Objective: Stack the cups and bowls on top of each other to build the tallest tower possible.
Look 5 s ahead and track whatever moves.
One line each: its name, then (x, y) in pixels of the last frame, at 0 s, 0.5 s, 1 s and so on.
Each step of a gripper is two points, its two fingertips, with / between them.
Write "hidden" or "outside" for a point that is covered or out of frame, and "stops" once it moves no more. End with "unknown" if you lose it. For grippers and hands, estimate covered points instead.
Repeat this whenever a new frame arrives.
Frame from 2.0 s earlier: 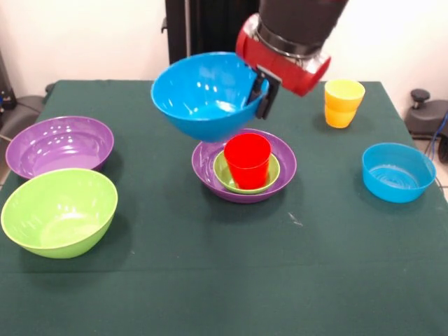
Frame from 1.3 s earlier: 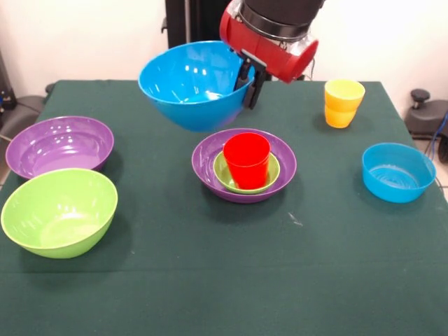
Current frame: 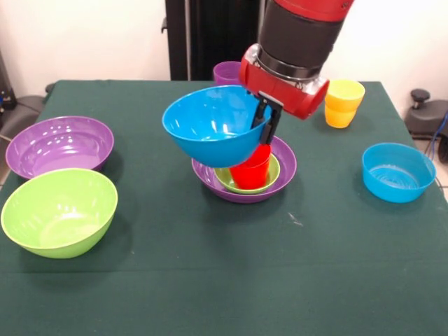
large blue bowl: (216, 126) (239, 129) (244, 126) (241, 119) (239, 113) (239, 108) (242, 106) (242, 112) (242, 113) (245, 113) (264, 114)
gripper: (262, 143)/(262, 143) (283, 145)/(283, 145) (286, 142)/(286, 142) (284, 136)/(284, 136) (281, 131)/(281, 131) (278, 126)/(278, 126) (278, 126)/(278, 126) (279, 132)/(279, 132) (279, 132)/(279, 132) (278, 132)/(278, 132) (290, 139)/(267, 125)

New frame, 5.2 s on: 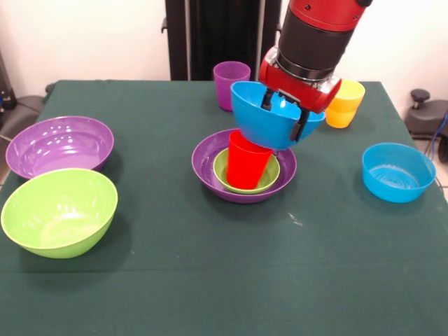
large blue bowl: (275, 116) (280, 117) (253, 112) (243, 116) (234, 120) (234, 122) (233, 120) (233, 118) (233, 119) (234, 120) (236, 121)
gripper: (290, 139)/(267, 125) (290, 139)/(267, 125) (284, 135)/(273, 129) (277, 132)/(277, 132) (276, 133)/(276, 133) (275, 135)/(275, 135) (276, 134)/(276, 134) (275, 131)/(275, 131) (275, 132)/(275, 132) stops

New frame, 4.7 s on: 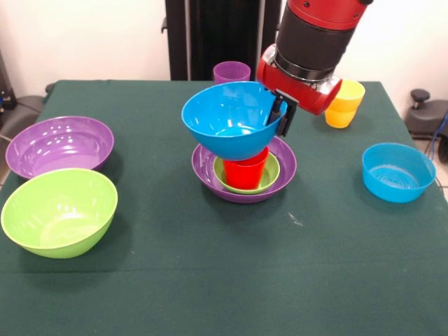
large blue bowl: (234, 120) (236, 121) (235, 122) (235, 123) (234, 123) (234, 123) (235, 123) (237, 123) (244, 123) stops
gripper: (276, 133)/(276, 133) (278, 135)/(278, 135) (278, 137)/(278, 137) (277, 137)/(277, 137) (277, 137)/(277, 137) (277, 137)/(277, 137) (277, 138)/(277, 138) (280, 139)/(274, 136) (289, 145)/(266, 131) stops

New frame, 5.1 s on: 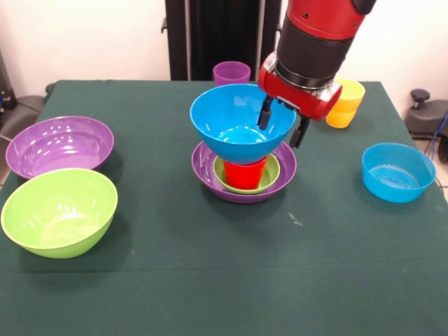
gripper: (290, 145)/(267, 131) (289, 145)/(265, 130) (293, 140)/(268, 125) (295, 143)/(269, 128) (299, 144)/(272, 128) (297, 135)/(269, 119) (290, 158)/(260, 139) (292, 212)/(259, 191) (291, 247)/(257, 226) (251, 254)/(216, 235) (225, 252)/(190, 235)

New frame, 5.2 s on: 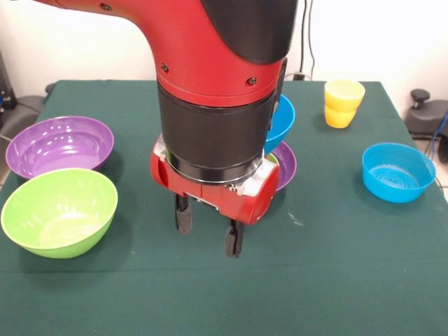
gripper: (227, 254)/(192, 237) (232, 264)/(198, 247) (232, 263)/(197, 246) (219, 253)/(184, 234) (225, 228)/(189, 209) (225, 197)/(185, 178) (209, 174)/(168, 154) (158, 146)/(124, 128) (90, 114)/(65, 98) (68, 101)/(45, 88) (100, 112)/(77, 100)

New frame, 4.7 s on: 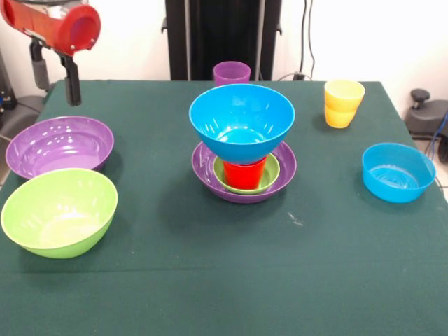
gripper: (70, 102)/(47, 90) (108, 114)/(84, 104) (140, 132)/(116, 124) (142, 146)/(116, 140) (149, 156)/(124, 150) (156, 161)/(131, 156) (146, 156)/(121, 151) (123, 144)/(101, 138) (109, 146)/(87, 140) (124, 165)/(102, 160) (132, 170)/(111, 166)

